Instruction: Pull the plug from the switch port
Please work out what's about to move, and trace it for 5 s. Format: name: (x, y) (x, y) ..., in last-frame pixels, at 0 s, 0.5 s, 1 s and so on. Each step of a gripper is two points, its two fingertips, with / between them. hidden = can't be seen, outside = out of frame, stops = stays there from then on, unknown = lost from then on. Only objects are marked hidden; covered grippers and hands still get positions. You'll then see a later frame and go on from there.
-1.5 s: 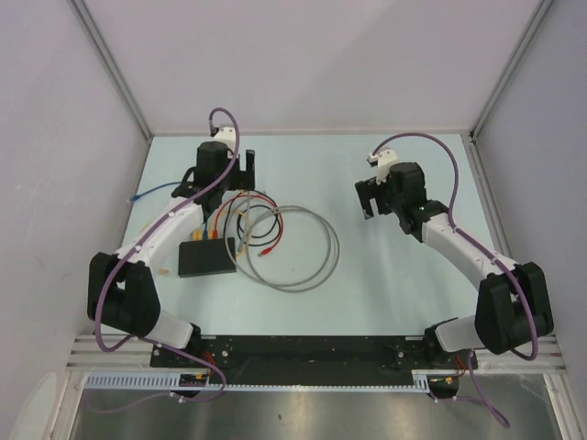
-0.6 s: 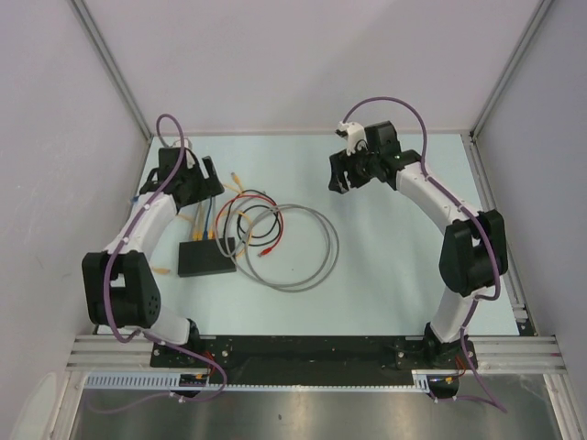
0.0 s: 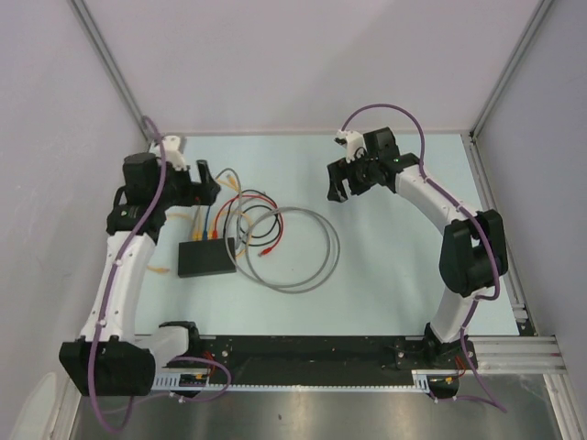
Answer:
black network switch: (207, 258) (212, 258) (217, 258) (251, 257) (272, 256) (272, 256) (272, 256) (287, 261) (326, 269) stops
grey coiled cable: (277, 240) (278, 239) (279, 239) (302, 226) (310, 213) (310, 213) (310, 213) (310, 207) (309, 194) stops
red cable: (253, 218) (254, 218) (256, 218) (274, 211) (284, 206) (284, 206) (284, 206) (288, 208) (297, 214) stops
black coiled cable: (254, 219) (255, 219) (256, 218) (271, 213) (283, 210) (283, 210) (283, 210) (286, 212) (295, 219) stops
blue cable: (184, 197) (186, 197) (187, 196) (205, 200) (218, 203) (218, 203) (218, 203) (228, 209) (256, 223) stops
yellow cable: (162, 239) (164, 239) (165, 239) (185, 244) (209, 256) (209, 256) (209, 256) (223, 268) (262, 294) stops
yellow cable: (227, 207) (227, 207) (227, 207) (244, 205) (260, 205) (260, 205) (260, 205) (267, 214) (284, 236) stops
robot's left gripper: (188, 185)/(218, 186) (169, 255)/(189, 241) (189, 268)/(206, 253) (234, 269)/(254, 264) (227, 242)/(252, 241) (224, 231)/(241, 228) (237, 222)/(248, 217) (253, 243)/(258, 240) (267, 257)/(290, 247) (255, 249)/(278, 249) (250, 238)/(266, 237)
robot's right gripper: (329, 197)/(348, 187) (333, 203)/(352, 192) (339, 212)/(358, 200) (351, 216)/(370, 205) (348, 260)/(363, 244) (324, 274)/(333, 251) (311, 268)/(321, 247) (316, 251)/(327, 235) (326, 226)/(343, 209) (344, 219)/(367, 209) (346, 256)/(357, 257)

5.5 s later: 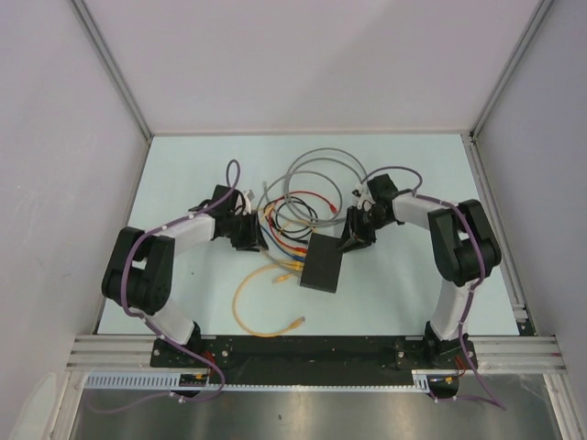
black network switch: (322, 263) (327, 251) stops
blue cable: (248, 229) (238, 237) stops
yellow cable: (263, 300) (288, 301) stops
robot's left gripper: (262, 249)/(268, 248) (253, 260)/(275, 262) (268, 228)/(283, 241) (283, 217)/(295, 224) (288, 227)/(300, 232) (297, 228)/(305, 231) (301, 230)/(308, 231) (302, 232)/(307, 233) (303, 235)/(307, 235) stops
robot's right gripper: (337, 247)/(342, 249) (342, 222)/(353, 226) (336, 215)/(337, 214) (328, 227)/(328, 227) (322, 235)/(322, 235) stops

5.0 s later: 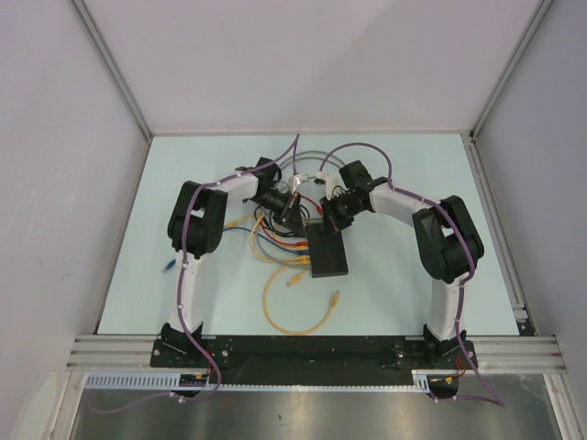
robot's left gripper: (306, 235)/(306, 235) (306, 235)/(306, 235) (305, 235)/(305, 235) (298, 236)/(298, 236) (292, 221)/(292, 221) (291, 185)/(298, 190) (293, 216)/(298, 221) (297, 242)/(302, 244) (302, 235)/(306, 237) (303, 242)/(306, 243) (304, 244)/(307, 244)

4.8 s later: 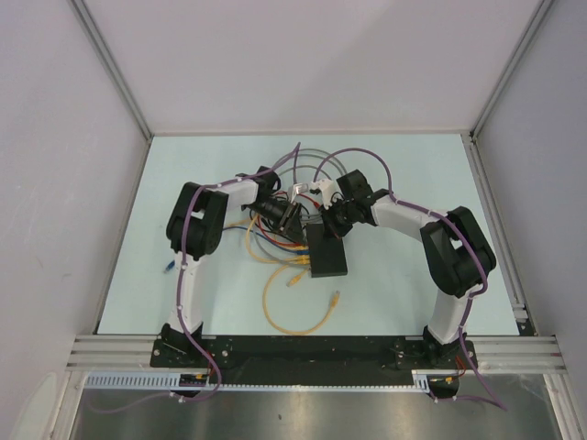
red cable: (284, 214) (284, 214) (284, 214) (284, 214) (284, 214) (284, 214) (284, 214) (284, 214) (283, 214) (280, 208) (274, 199)
robot's left gripper: (303, 244)/(306, 244) (306, 243)/(309, 242) (307, 243)/(308, 242) (307, 243)/(308, 243) (307, 242)/(307, 242) (306, 242)/(306, 242) (305, 244)/(305, 244) (305, 243)/(305, 243) (303, 244)/(303, 244) (300, 241)/(300, 241) (290, 196)/(292, 198)

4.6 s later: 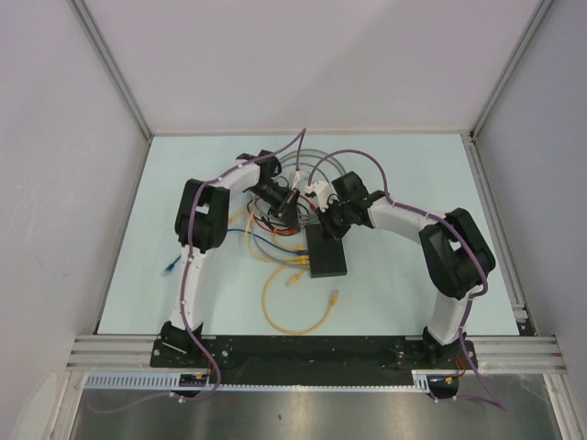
red cable: (279, 206) (273, 197) (267, 188) stops
robot's left gripper: (299, 229)/(299, 229) (289, 191)/(295, 196) (294, 206)/(301, 210) (297, 238)/(304, 240) (300, 234)/(305, 236) (300, 242)/(304, 243) (298, 238)/(299, 238) (298, 244)/(300, 245) (301, 245)/(304, 245) (303, 248)/(305, 247) (306, 249)/(308, 248)

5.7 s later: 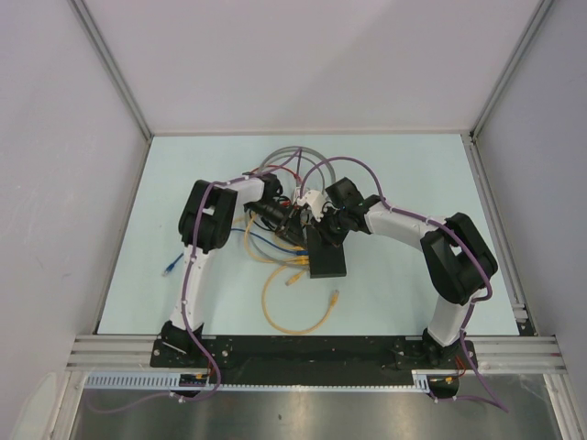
grey coiled cable: (292, 192) (292, 192) (292, 192) (292, 192) (292, 192) (292, 191) (286, 183) (280, 175) (277, 171) (276, 174) (276, 178)
red cable: (269, 186) (269, 186) (269, 186) (269, 186) (269, 186) (269, 186) (268, 180) (267, 175) stops
robot's left gripper: (307, 248)/(307, 247) (307, 246)/(307, 246) (307, 247)/(307, 247) (307, 247)/(307, 247) (307, 247)/(307, 247) (306, 247)/(306, 247) (301, 253)/(301, 253) (298, 231)/(298, 231) (291, 195)/(296, 199) (293, 220)/(299, 226) (296, 229)/(301, 232)

